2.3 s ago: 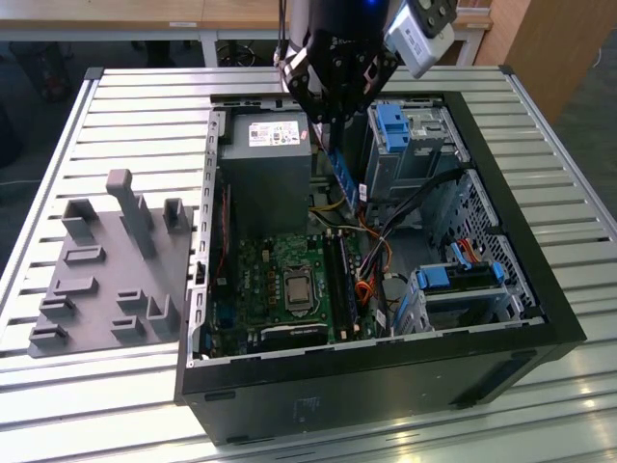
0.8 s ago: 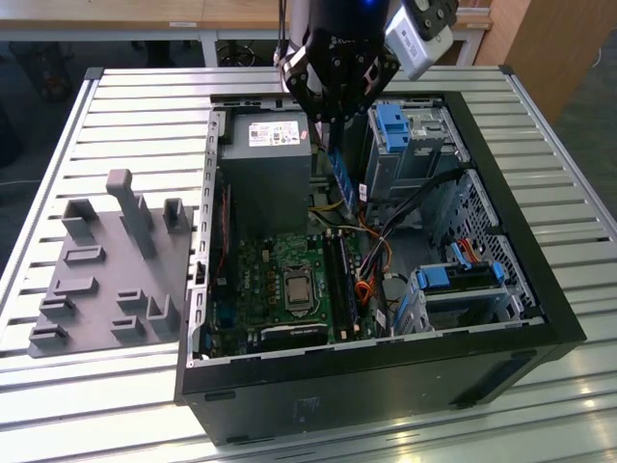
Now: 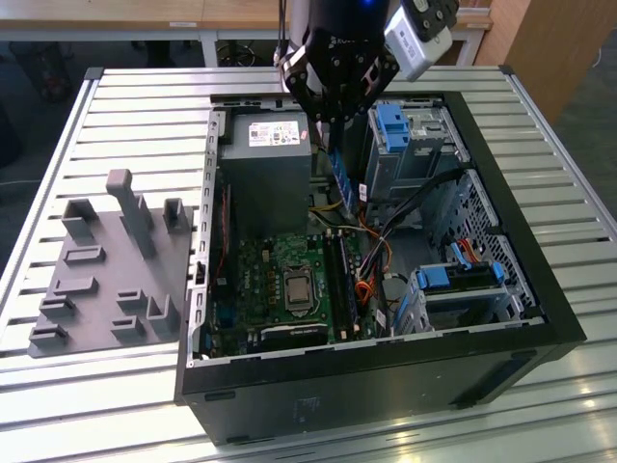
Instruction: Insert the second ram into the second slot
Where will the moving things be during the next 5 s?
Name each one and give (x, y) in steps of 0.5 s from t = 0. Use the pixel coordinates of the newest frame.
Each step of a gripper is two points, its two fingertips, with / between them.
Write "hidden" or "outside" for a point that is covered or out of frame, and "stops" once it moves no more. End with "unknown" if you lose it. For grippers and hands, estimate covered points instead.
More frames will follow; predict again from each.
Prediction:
blue RAM stick: (336, 160) (336, 160) (336, 160) (336, 161) (336, 163) (336, 165) (336, 168) (336, 170) (336, 171) (336, 174) (335, 177)
black robot gripper: (333, 155)/(338, 154) (333, 155)/(338, 154) (333, 156)/(338, 155) (333, 158)/(338, 157) (332, 159)/(338, 158) (332, 162)/(338, 161) (332, 164)/(338, 163) (332, 166)/(338, 165) (332, 167)/(338, 167) (332, 170)/(338, 169) (332, 173)/(338, 172)

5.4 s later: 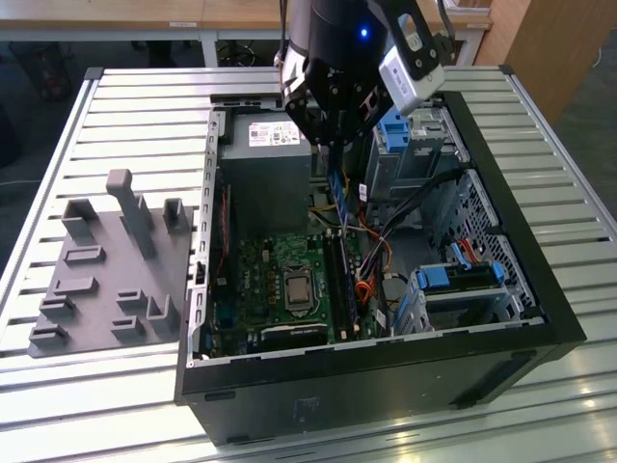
blue RAM stick: (335, 179) (335, 181) (335, 183) (335, 183) (335, 184) (335, 185) (335, 186) (335, 188) stops
black robot gripper: (332, 176)/(338, 175) (332, 177)/(338, 176) (332, 179)/(338, 178) (331, 180)/(338, 179) (331, 181)/(338, 180) (331, 181)/(337, 180) (331, 182)/(337, 181) (331, 184)/(337, 183) stops

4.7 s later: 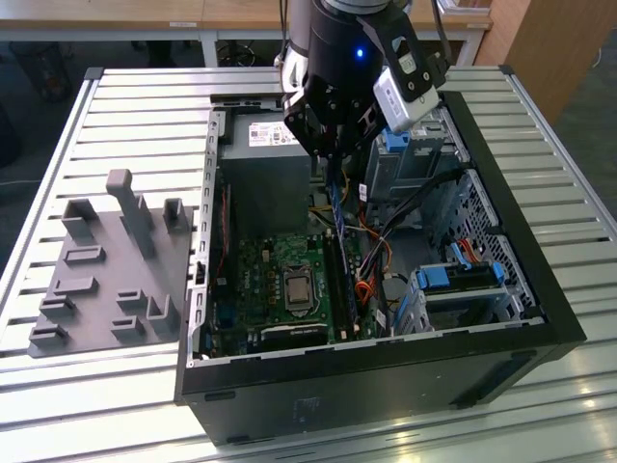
blue RAM stick: (335, 191) (335, 193) (335, 195) (334, 198) (334, 199) (334, 201) (334, 202) stops
black robot gripper: (331, 187)/(337, 186) (331, 189)/(337, 188) (331, 191)/(337, 190) (330, 194)/(336, 193) (330, 196)/(336, 195) (330, 197)/(336, 196) (330, 198)/(336, 197) stops

